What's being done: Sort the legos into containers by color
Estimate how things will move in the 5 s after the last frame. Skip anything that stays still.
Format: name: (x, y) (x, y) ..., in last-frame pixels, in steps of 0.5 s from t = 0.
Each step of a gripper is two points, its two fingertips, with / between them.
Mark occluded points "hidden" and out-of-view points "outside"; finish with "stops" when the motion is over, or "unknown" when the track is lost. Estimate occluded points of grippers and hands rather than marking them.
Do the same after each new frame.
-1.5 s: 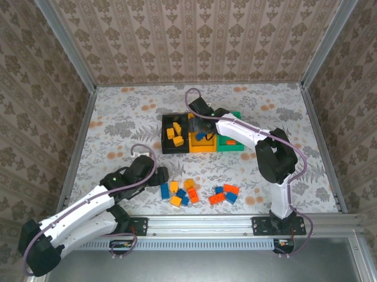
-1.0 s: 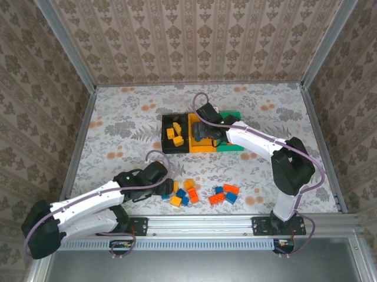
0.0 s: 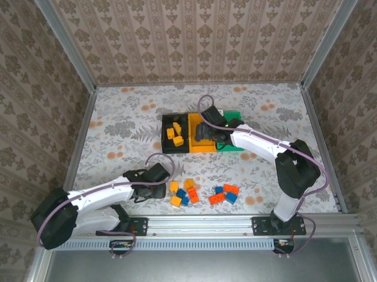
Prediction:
small blue brick: (219, 190) (219, 190) (219, 190) (219, 190) (219, 190) hidden hidden hidden hidden (213, 180) hidden
robot's left gripper: (150, 190)/(161, 191) (159, 179)/(165, 179) (190, 132)/(196, 133) (195, 123)/(210, 125) (186, 130)/(207, 135) (162, 158)/(183, 161) (156, 160)/(178, 162) (152, 165)/(174, 167) (150, 168)/(171, 169) stops
robot's right gripper: (202, 132)/(219, 132) (206, 132)/(224, 133) (221, 142)/(239, 145) (227, 154)/(245, 156) (213, 178)/(230, 176) (213, 190)/(226, 187) (216, 189)/(223, 187) (206, 147)/(212, 147) (211, 169)/(218, 169) (208, 175)/(220, 174) (205, 175)/(216, 173)

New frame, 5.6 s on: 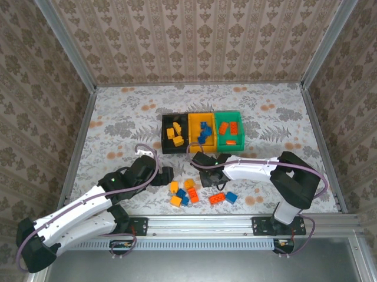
orange rectangular brick: hidden hidden (224, 174) (224, 174) (224, 174) (224, 174) hidden (226, 125) hidden (226, 125) hidden
robot's left gripper: (148, 170)/(169, 171) (149, 171)/(170, 172) (150, 171)/(171, 172) (151, 171)/(171, 171) (153, 170)/(173, 170) (152, 171)/(172, 170) (152, 171)/(172, 171) (151, 171)/(171, 170) (152, 171)/(171, 172) (167, 179)/(181, 183) (172, 182)/(178, 184)
robot's right gripper: (206, 181)/(215, 179) (197, 140)/(205, 139) (192, 131)/(206, 130) (207, 149)/(229, 147) (216, 174)/(236, 171) (215, 175)/(231, 172) (215, 163)/(228, 162) (221, 125)/(234, 127) (217, 117)/(235, 121) (218, 131)/(237, 135) (219, 130)/(238, 134)

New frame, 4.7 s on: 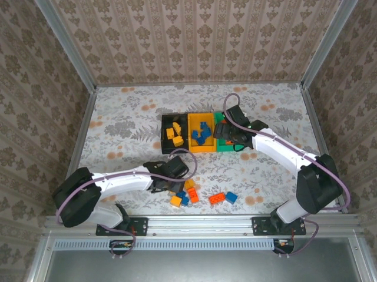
yellow oblong brick: (174, 187) hidden hidden (176, 135) hidden (179, 135) stops
blue square brick: (231, 197) (231, 197) (231, 197) (231, 197) (231, 197) hidden hidden (234, 197) hidden hidden (200, 133)
robot's left gripper: (169, 181)/(179, 184) (170, 177)/(176, 179) (171, 131)/(177, 132) (170, 122)/(185, 124) (171, 134)/(193, 139) (162, 151)/(184, 154) (161, 151)/(182, 154) (158, 153)/(179, 156) (156, 158)/(177, 160) (155, 160)/(176, 163) (156, 162)/(177, 165)
robot's right gripper: (219, 132)/(238, 137) (220, 130)/(239, 134) (225, 138)/(243, 143) (221, 147)/(240, 150) (224, 185)/(242, 182) (227, 199)/(243, 195) (228, 198)/(241, 194) (229, 191)/(236, 189) (227, 138)/(233, 139) (214, 125)/(221, 125) (195, 124)/(208, 123)

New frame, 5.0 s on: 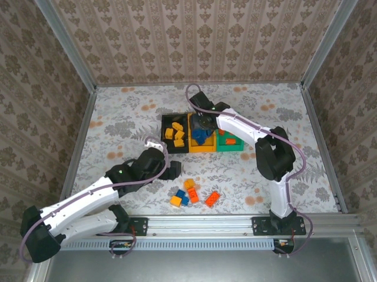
yellow rounded brick: (189, 184) (189, 184) hidden hidden hidden hidden hidden hidden (174, 132) stops
robot's left gripper: (156, 162)/(177, 165) (166, 170)/(186, 176) (180, 176)/(196, 184) (185, 180)/(194, 187) (186, 179)/(192, 183) (163, 138)/(171, 138) (166, 124)/(181, 125) (174, 140)/(194, 145) (195, 178)/(211, 193) (208, 189)/(218, 203) (210, 196)/(214, 202)
robot's right gripper: (195, 124)/(208, 123) (201, 127)/(219, 128) (212, 139)/(230, 140) (215, 137)/(233, 138) (217, 136)/(235, 138) (220, 139)/(238, 142) (220, 142)/(239, 145) (219, 153)/(237, 154) (227, 159)/(246, 161) (236, 153)/(256, 156) (240, 149)/(260, 154)

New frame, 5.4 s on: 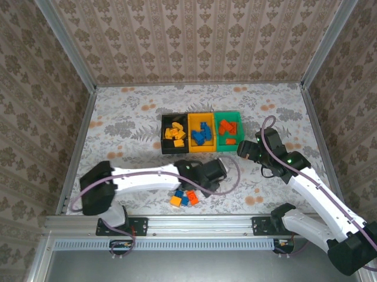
orange rectangular brick: (192, 197) (192, 197) (192, 197) (192, 197) (192, 197) hidden hidden hidden hidden (225, 138) (225, 138)
robot's left gripper: (209, 180)/(213, 185) (217, 123)/(223, 126) (224, 118)/(237, 123) (194, 115)/(214, 120) (154, 157)/(174, 158) (149, 160)/(170, 160) (148, 160)/(169, 161) (148, 161)/(169, 162) (148, 161)/(169, 161) (145, 164)/(165, 163) (134, 162)/(155, 160)
robot's right gripper: (243, 147)/(262, 153) (243, 149)/(262, 155) (242, 151)/(261, 157) (221, 162)/(239, 162) (190, 193)/(207, 183) (188, 204)/(202, 191) (199, 192)/(205, 188) (220, 150)/(227, 149) (223, 132)/(236, 134) (188, 165)/(208, 159) (171, 202)/(185, 185)

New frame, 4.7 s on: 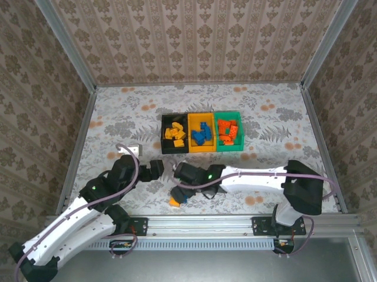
yellow square brick: (175, 202) hidden hidden hidden hidden hidden hidden hidden (180, 139) stops
small blue brick: (184, 199) hidden hidden hidden (210, 186) stops
robot's left gripper: (139, 163)/(159, 162) (133, 163)/(154, 161) (133, 163)/(154, 161) (133, 164)/(155, 161) (136, 163)/(156, 162) (152, 165)/(172, 166) (159, 167)/(179, 171) (161, 167)/(181, 171) (169, 169)/(186, 174) (184, 173)/(196, 179) (187, 178)/(193, 181)
robot's right gripper: (177, 192)/(194, 178) (171, 201)/(185, 184) (196, 183)/(212, 172) (194, 186)/(205, 178) (197, 181)/(202, 177) (204, 134)/(210, 133) (194, 123)/(200, 122) (171, 123)/(183, 120) (184, 125)/(202, 122) (205, 136)/(224, 135) (210, 135)/(229, 136)

